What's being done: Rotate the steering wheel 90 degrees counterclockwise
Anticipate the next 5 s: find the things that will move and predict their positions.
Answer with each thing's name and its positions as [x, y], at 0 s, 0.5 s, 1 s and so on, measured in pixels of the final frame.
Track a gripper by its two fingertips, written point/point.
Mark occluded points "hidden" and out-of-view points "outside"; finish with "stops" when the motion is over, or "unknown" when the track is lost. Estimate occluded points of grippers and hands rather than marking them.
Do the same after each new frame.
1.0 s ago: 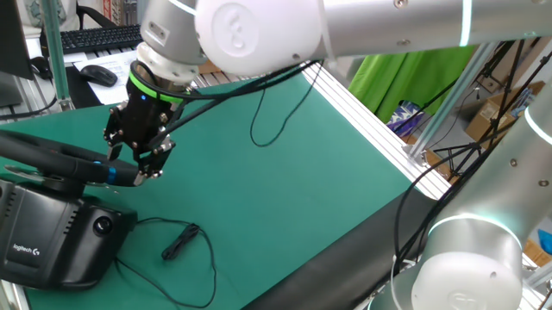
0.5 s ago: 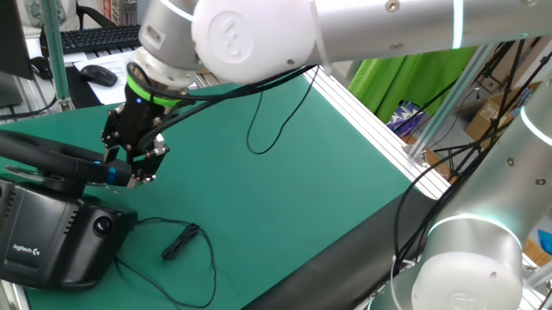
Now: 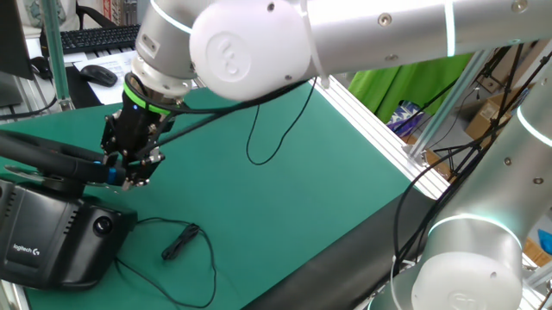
gripper: [107, 167]/[124, 189] [112, 174]/[121, 185] [112, 176]/[121, 187] [111, 178]/[120, 188] [110, 179]/[119, 189] [108, 178]/[118, 189] [105, 162]/[133, 190] [111, 151]/[153, 181] [131, 150]/[177, 170] [148, 157]/[189, 162] [179, 164]/[210, 161]

